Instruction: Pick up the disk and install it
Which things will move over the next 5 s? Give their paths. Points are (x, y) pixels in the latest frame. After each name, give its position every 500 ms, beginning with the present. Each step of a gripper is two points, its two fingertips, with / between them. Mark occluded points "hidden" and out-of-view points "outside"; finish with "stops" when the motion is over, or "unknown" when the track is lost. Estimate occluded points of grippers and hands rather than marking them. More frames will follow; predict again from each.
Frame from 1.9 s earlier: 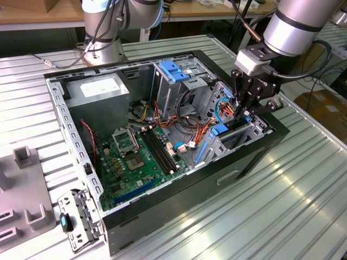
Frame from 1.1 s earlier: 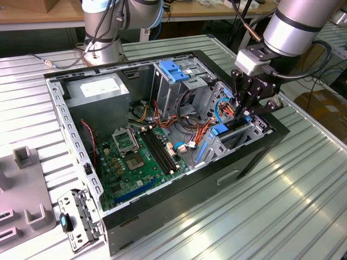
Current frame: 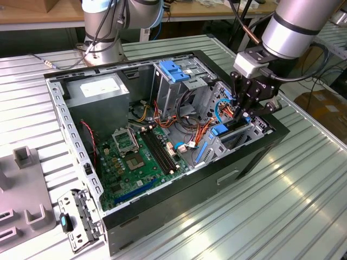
gripper: (238, 116)/(240, 118) (237, 116)/(240, 119) (237, 114)/(241, 118) (238, 112)/(243, 116) (241, 114)/(241, 114) (241, 114)/(241, 114) (241, 114)/(241, 114) (241, 114)/(241, 114) (241, 113)/(241, 114) (242, 113)/(242, 113) (243, 111)/(243, 111)

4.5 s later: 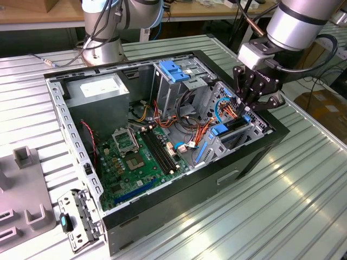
gripper: (242, 113)/(242, 113) (243, 111)/(243, 111) (243, 110)/(243, 110) (243, 108)/(243, 108) (245, 102)/(245, 103) (248, 97)/(248, 98) (251, 92)/(251, 93) (252, 90)/(252, 90) (248, 89)/(249, 89) (245, 92)/(246, 93) (241, 95)/(241, 95)

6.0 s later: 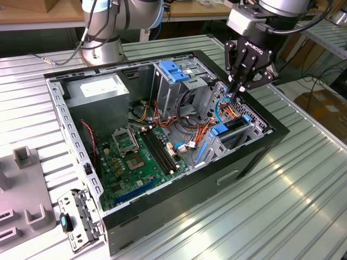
gripper: (233, 93)/(236, 95) (233, 95)/(238, 99) (231, 95)/(238, 102) (230, 97)/(237, 103) (232, 101)/(233, 103) (231, 102)/(233, 104) (230, 102)/(234, 105) (231, 103)/(233, 105) (232, 104)/(234, 106) (234, 108)/(236, 110) (234, 109)/(236, 111)

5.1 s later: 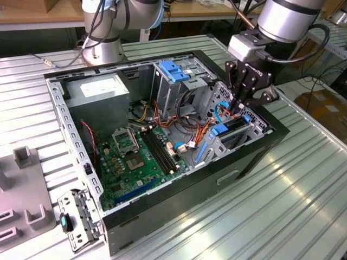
gripper: (234, 109)/(236, 111) (235, 112)/(237, 114) (236, 113)/(238, 115) (235, 114)/(237, 116) (235, 116)/(237, 117) stops

